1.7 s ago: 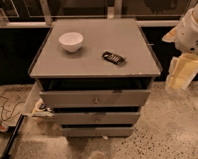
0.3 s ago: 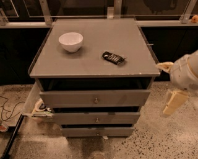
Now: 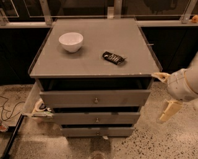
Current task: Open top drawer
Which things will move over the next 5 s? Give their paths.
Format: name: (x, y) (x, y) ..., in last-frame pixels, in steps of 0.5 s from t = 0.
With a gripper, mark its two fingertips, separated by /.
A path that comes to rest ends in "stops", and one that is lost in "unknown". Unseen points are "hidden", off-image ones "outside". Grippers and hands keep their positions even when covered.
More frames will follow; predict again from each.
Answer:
robot gripper with yellow fingers: (152, 75)/(159, 122) (149, 79)/(157, 124) (142, 82)/(150, 126) (134, 85)/(140, 126) (129, 84)/(133, 124) (125, 82)/(128, 120) (122, 80)/(123, 116) (122, 80)/(123, 114) (123, 81)/(123, 113) (123, 83)/(122, 111) (122, 88)/(121, 107)

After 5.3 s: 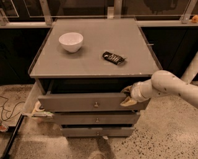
gray top drawer: (95, 95) (95, 96) (95, 97) (95, 97) (95, 97) (95, 98) (95, 99) (94, 100) stops
robot gripper with yellow fingers: (121, 91)/(121, 105) (121, 93)/(121, 106) (122, 94)/(121, 107) (122, 94)/(121, 107) (125, 94)/(124, 110) (129, 94)/(129, 112) (132, 97)/(132, 111) (132, 100)/(133, 111) (132, 100)/(132, 111) (132, 101)/(133, 110) (132, 102)/(133, 110)

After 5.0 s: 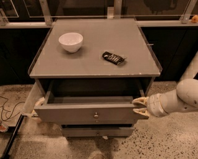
gray top drawer: (94, 101) (94, 101) (94, 101) (94, 101) (94, 101) (94, 101) (94, 102) (94, 103) (93, 104) stops
robot gripper with yellow fingers: (132, 102)/(133, 110) (131, 102)/(132, 116) (131, 97)/(136, 126) (131, 92)/(138, 130) (128, 94)/(133, 129) (124, 96)/(128, 129) (123, 100)/(124, 121) (123, 103)/(124, 120) (123, 107)/(123, 120) (123, 108)/(124, 121) (124, 109)/(124, 121)

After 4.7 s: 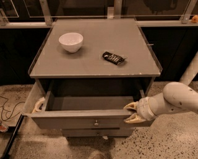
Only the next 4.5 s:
gray top drawer: (93, 105) (93, 106) (93, 107) (93, 109) (93, 111) (93, 112) (93, 113) (92, 115) stops
robot gripper with yellow fingers: (123, 108)/(124, 121) (124, 109)/(124, 122) (127, 108)/(131, 134) (129, 110)/(135, 142) (128, 117)/(129, 131) (129, 120)/(130, 135) (129, 122)/(130, 136) (130, 125)/(131, 140) stops

